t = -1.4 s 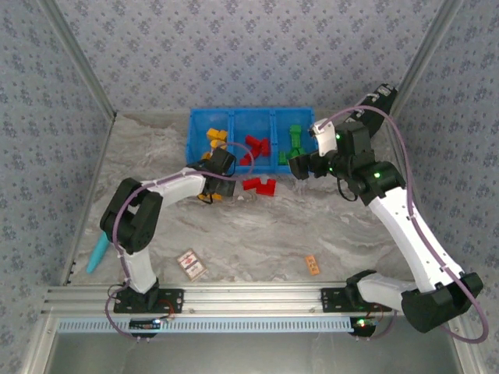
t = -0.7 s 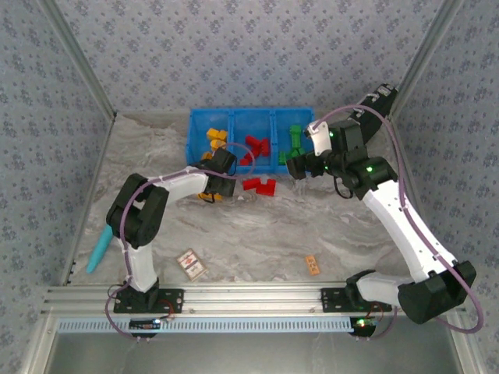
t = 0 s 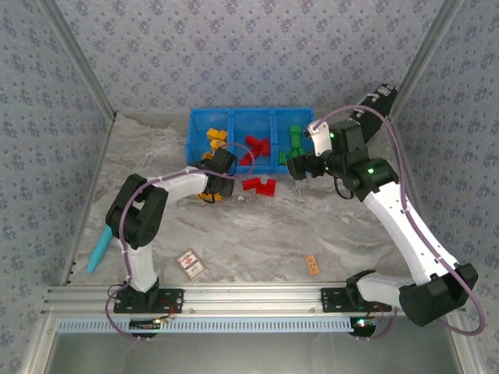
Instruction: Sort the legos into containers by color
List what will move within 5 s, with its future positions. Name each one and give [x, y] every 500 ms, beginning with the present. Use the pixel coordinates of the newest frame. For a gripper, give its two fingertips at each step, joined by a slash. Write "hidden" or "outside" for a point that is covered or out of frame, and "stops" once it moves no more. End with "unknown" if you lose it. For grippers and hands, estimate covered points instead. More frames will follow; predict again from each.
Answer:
robot's left gripper: [212, 185]/[226, 188] [209, 183]/[223, 185] [203, 157]/[218, 159] [202, 157]/[217, 159] [201, 150]/[220, 152] [208, 166]/[226, 173] [207, 190]/[221, 207] [208, 195]/[216, 215] [211, 202]/[215, 221] [211, 192]/[216, 211] [213, 193]/[216, 208]
robot's right gripper: [291, 161]/[319, 149] [291, 163]/[319, 150] [292, 163]/[320, 150] [294, 165]/[322, 152] [293, 168]/[320, 155] [293, 171]/[321, 157] [288, 175]/[315, 161] [287, 171]/[315, 157] [285, 177]/[311, 164] stops

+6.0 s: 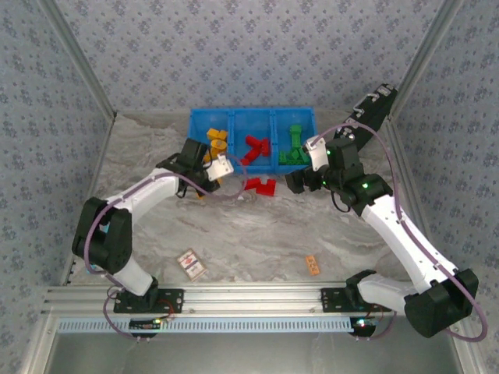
yellow rectangular lego brick: [215, 180] hidden [221, 158] stops
small yellow lego brick: [200, 192] [200, 192] [200, 192] hidden hidden hidden [200, 194] [198, 193] hidden hidden [201, 145]
robot's left gripper: [212, 177]/[216, 184] [210, 146]/[217, 154] [196, 141]/[209, 151] [187, 187]/[204, 193] [189, 190]/[206, 195] [196, 185]/[209, 187] [199, 189]/[206, 190] [198, 181]/[203, 182] [192, 137]/[197, 138] [197, 135]/[203, 136] [194, 128]/[216, 130]
robot's right gripper: [290, 175]/[316, 162] [289, 176]/[314, 164] [287, 177]/[312, 165] [277, 178]/[301, 165] [269, 176]/[293, 162] [269, 178]/[293, 164] [268, 174]/[292, 163] [262, 175]/[286, 167] [239, 190]/[262, 184] [238, 183]/[261, 178] [240, 182]/[262, 178]

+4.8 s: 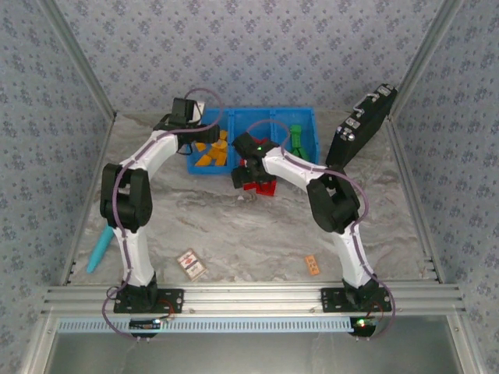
red rectangular lego brick: [251, 185] [250, 179] [249, 173] [250, 164] [252, 147] [246, 146] stops
robot's left gripper: [193, 131]/[215, 133] [183, 115]/[207, 118] [140, 140]/[171, 143] [135, 150]/[167, 153] [135, 151]/[167, 154] [138, 152]/[170, 157] [137, 160]/[169, 166] [134, 170]/[166, 176] [141, 168]/[172, 178] stops
robot's right gripper: [241, 183]/[264, 178] [243, 182]/[260, 179] [246, 184]/[261, 180] [241, 151]/[257, 148] [245, 142]/[262, 140] [243, 149]/[262, 139] [253, 210]/[258, 183] [263, 218]/[261, 191] [263, 207]/[261, 183] [263, 205]/[262, 189] [262, 197]/[262, 190]

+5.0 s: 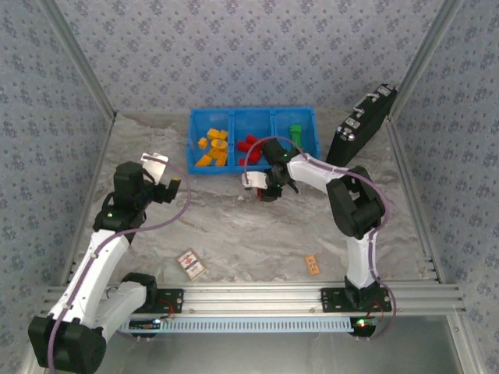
red rectangular lego brick: [265, 192] [258, 179] [251, 166] [244, 153] [241, 151] stops
small red lego brick: hidden hidden hidden [274, 185] [274, 185] [274, 185] [274, 185] [274, 185] [271, 178] [262, 161] [254, 144]
robot's right gripper: [262, 198]/[262, 191] [250, 157]/[251, 149] [247, 153]/[249, 145] [245, 154]/[251, 137] [255, 161]/[270, 143] [277, 172]/[301, 170] [276, 180]/[298, 184] [267, 180]/[287, 182] [270, 181]/[281, 181] [269, 178]/[277, 178] [246, 127]/[253, 126]

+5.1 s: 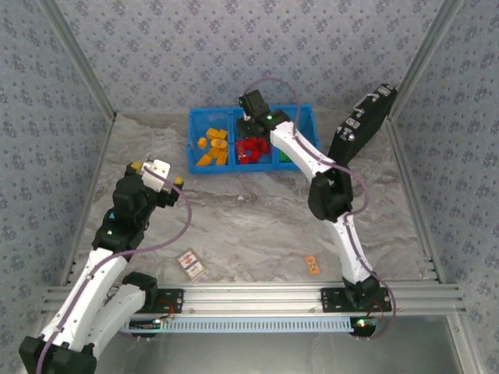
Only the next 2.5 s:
robot's left gripper: [144, 166]/[175, 177] [127, 182]/[159, 182] [133, 189]/[161, 184] [138, 185]/[164, 181] stops
robot's right gripper: [243, 129]/[252, 127] [247, 132]/[261, 129] [291, 154]/[320, 147] [333, 192]/[364, 192] [346, 194]/[374, 198] [329, 183]/[355, 182]

